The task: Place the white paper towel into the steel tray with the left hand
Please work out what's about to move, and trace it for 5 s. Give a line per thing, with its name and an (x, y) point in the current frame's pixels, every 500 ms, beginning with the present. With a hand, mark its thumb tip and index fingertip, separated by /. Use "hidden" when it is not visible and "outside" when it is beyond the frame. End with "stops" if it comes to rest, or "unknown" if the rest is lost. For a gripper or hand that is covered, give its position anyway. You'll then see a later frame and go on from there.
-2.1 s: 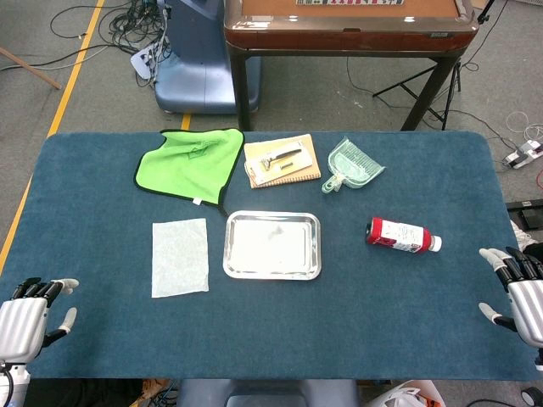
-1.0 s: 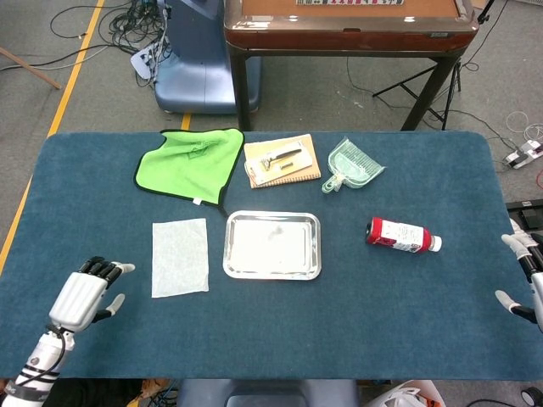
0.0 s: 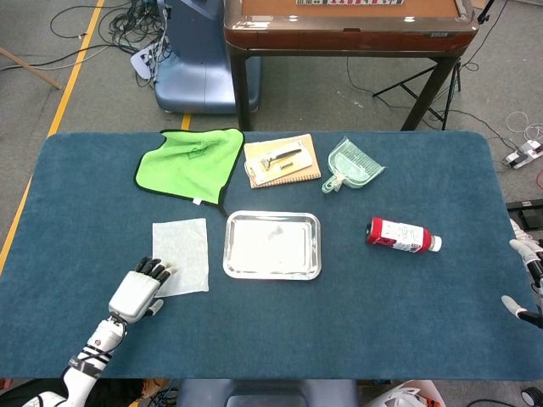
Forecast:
white paper towel: (180, 258) (180, 258) (180, 258) (183, 253) (191, 244) (198, 236) (201, 234) (224, 240) (268, 254) (259, 246) (248, 243)
left robot hand: (162, 301)/(176, 270) (161, 299)/(173, 268) (160, 298)/(171, 269) (161, 291)/(167, 261) (167, 277)/(171, 254) (180, 263)/(183, 248) (188, 255)/(190, 241) (207, 249)/(209, 239) (248, 267)/(251, 255) (239, 261)/(241, 251) (225, 262)/(231, 250)
right robot hand: (502, 297)/(511, 242) (504, 297)/(513, 242) (506, 299)/(515, 244) (507, 300)/(517, 245) (509, 300)/(519, 245) (511, 300)/(522, 246) (512, 300)/(524, 246) (512, 300)/(523, 246) (511, 300)/(521, 245) stops

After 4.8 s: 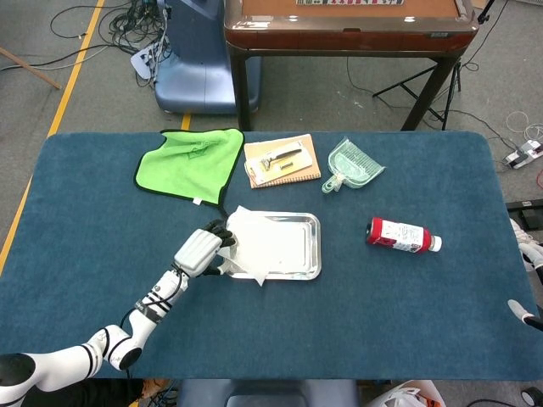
left robot hand: (230, 262)/(233, 252) (217, 262)/(227, 247) (209, 261)/(227, 223) (208, 255)/(225, 213) (217, 251)/(235, 209) (217, 249)/(229, 204) (223, 242)/(229, 209) (248, 237)/(246, 221) (263, 237)/(258, 221) (269, 239)/(263, 225) (279, 254)/(276, 238)

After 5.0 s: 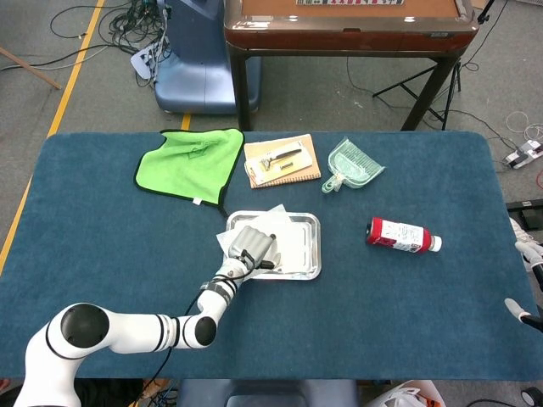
white paper towel: (261, 242) (271, 250) (273, 253) (273, 253) (273, 252) (272, 249) stops
left robot hand: (279, 254)/(276, 238) (289, 267)/(287, 250) (279, 269)/(278, 251) (262, 274)/(261, 255) (253, 272)/(252, 254) (254, 268)/(253, 250) (256, 263)/(255, 245) (255, 257)/(254, 239) (253, 252)/(251, 234) (232, 244)/(231, 221) (178, 245)/(176, 218)
right robot hand: (506, 299)/(516, 243) (507, 299)/(518, 244) (504, 298)/(514, 242) (500, 298)/(509, 242) (502, 299)/(511, 243) (505, 300)/(515, 244) (508, 300)/(519, 245) (510, 300)/(521, 245) (509, 300)/(520, 244) (506, 300)/(515, 244) (496, 299)/(498, 243)

